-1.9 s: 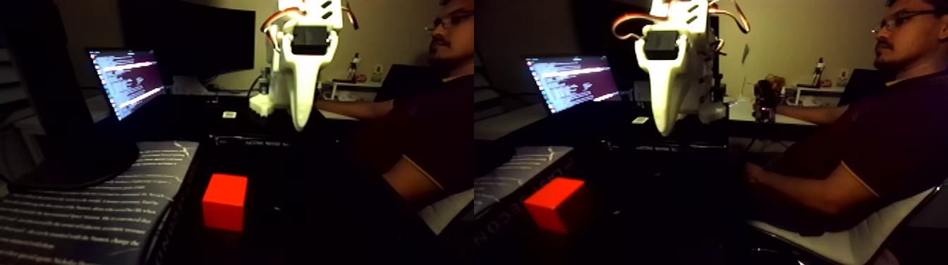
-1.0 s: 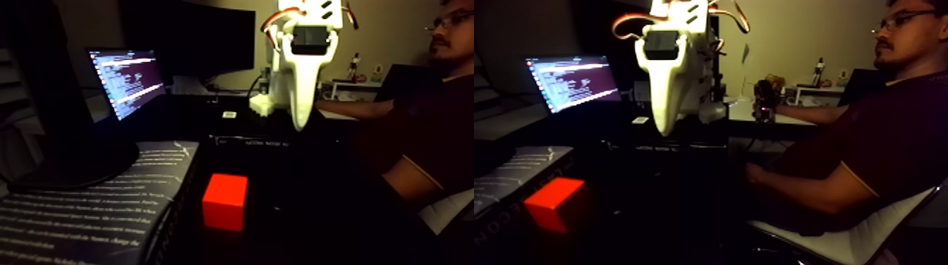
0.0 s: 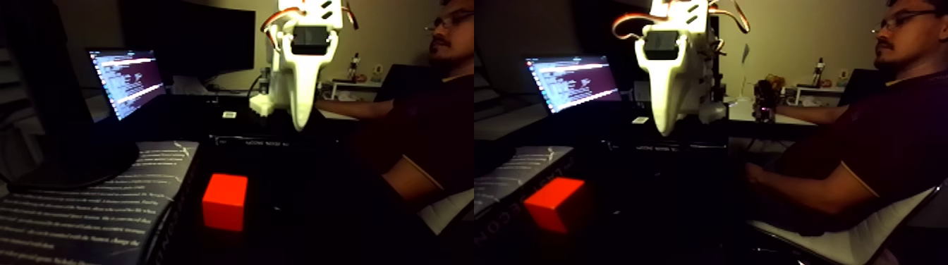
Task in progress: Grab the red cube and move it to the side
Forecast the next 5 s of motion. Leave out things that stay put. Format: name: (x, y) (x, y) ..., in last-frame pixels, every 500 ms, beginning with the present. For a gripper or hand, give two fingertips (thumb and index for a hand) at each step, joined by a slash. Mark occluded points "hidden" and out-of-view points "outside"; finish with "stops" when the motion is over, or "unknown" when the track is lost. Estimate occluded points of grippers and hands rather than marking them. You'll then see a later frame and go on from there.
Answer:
white robot gripper: (299, 129)/(295, 121) (299, 129)/(295, 121) (299, 129)/(295, 121) (299, 129)/(295, 121) (299, 125)/(294, 117) (295, 125)/(286, 113) (285, 141)/(268, 120) (275, 161)/(250, 129) (249, 183)/(238, 140) (232, 200)/(230, 156) (223, 230)/(227, 188)
operator's nearer hand: outside outside (313, 99)/(305, 102) (313, 99)/(305, 102) (313, 96)/(306, 98) (313, 86)/(306, 87) (312, 74)/(304, 76) (311, 64)/(302, 65) (308, 57)/(299, 60) stops

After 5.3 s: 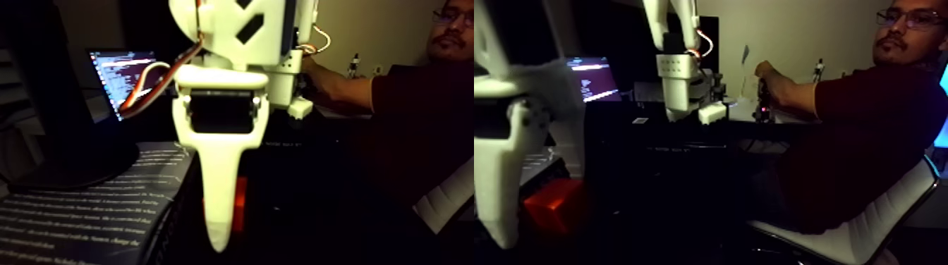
red cube: (225, 201) (226, 198) (227, 194) (230, 158) (206, 53) (139, 89) (143, 131) (144, 151) (138, 154) stops
white robot gripper: (218, 249)/(225, 207) (219, 232)/(225, 206) (221, 216)/(225, 204) (224, 176)/(228, 164) (199, 65)/(212, 62) (124, 102)/(148, 96) (127, 146)/(151, 135) (129, 167)/(152, 154) (124, 180)/(151, 155) outside outside

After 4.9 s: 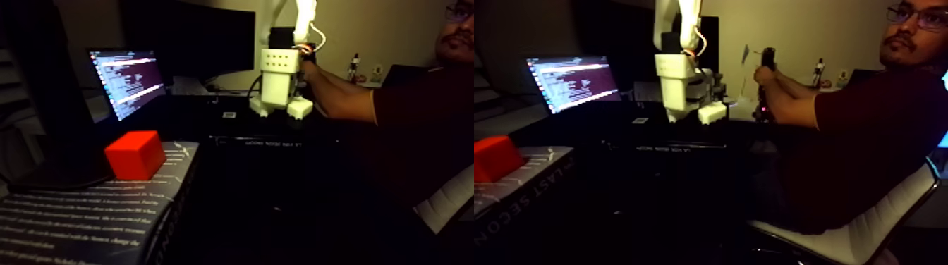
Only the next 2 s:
operator's nearer hand: (308, 61)/(299, 64) (313, 73)/(304, 75) (315, 95)/(307, 98) (314, 101)/(307, 104) outside

